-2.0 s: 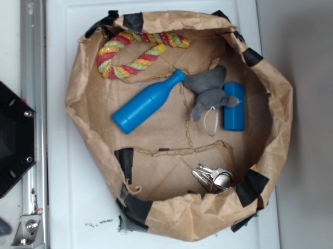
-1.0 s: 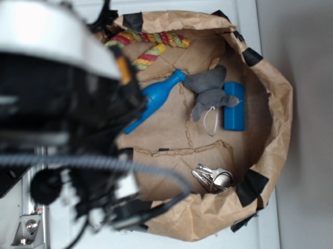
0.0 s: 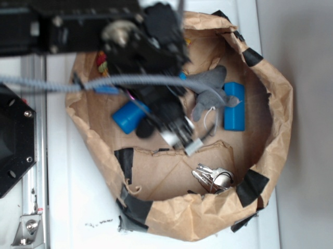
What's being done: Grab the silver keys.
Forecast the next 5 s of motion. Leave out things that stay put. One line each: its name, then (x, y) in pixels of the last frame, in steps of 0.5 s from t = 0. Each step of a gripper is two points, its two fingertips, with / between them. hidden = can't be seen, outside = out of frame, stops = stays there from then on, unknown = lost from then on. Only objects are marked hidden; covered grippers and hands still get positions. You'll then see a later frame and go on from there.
silver keys: (213, 179) (213, 179) (213, 179) (213, 179) (213, 179) (213, 179) (213, 179) (211, 182) (208, 186) (205, 186) (202, 187)
black robot gripper: (143, 106)/(177, 86) (155, 106)/(189, 85) (148, 130)/(182, 109) (157, 137)/(191, 116) (193, 166)/(225, 147) (199, 177)/(230, 159) (197, 183)/(228, 165) (197, 187)/(226, 170) (193, 188)/(219, 174) (184, 186)/(204, 175) (174, 184)/(190, 175)

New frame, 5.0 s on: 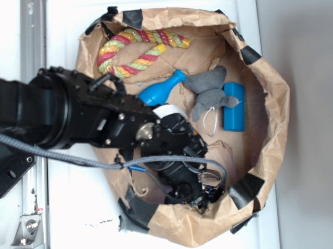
silver keys: (202, 187) (202, 187) (202, 187) (202, 187) (202, 187) (203, 187) (203, 187) (204, 187) (205, 186) hidden (164, 182)
black robot gripper: (174, 184)/(190, 175) (168, 165)/(190, 154) (163, 146)/(190, 132) (169, 156)/(199, 140) (185, 184)/(213, 169) (191, 191)/(220, 175) (199, 192)/(225, 177) (204, 190)/(220, 180) (207, 188)/(215, 183) (184, 194)/(192, 189) (171, 182)/(179, 176)

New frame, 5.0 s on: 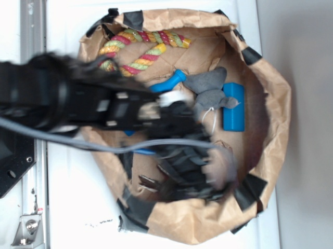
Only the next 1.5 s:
silver keys: (164, 182) (201, 160) hidden (200, 123)
black robot gripper: (171, 182)/(179, 176) (203, 159)/(211, 153) (191, 141)/(201, 136) (200, 125)/(210, 120)

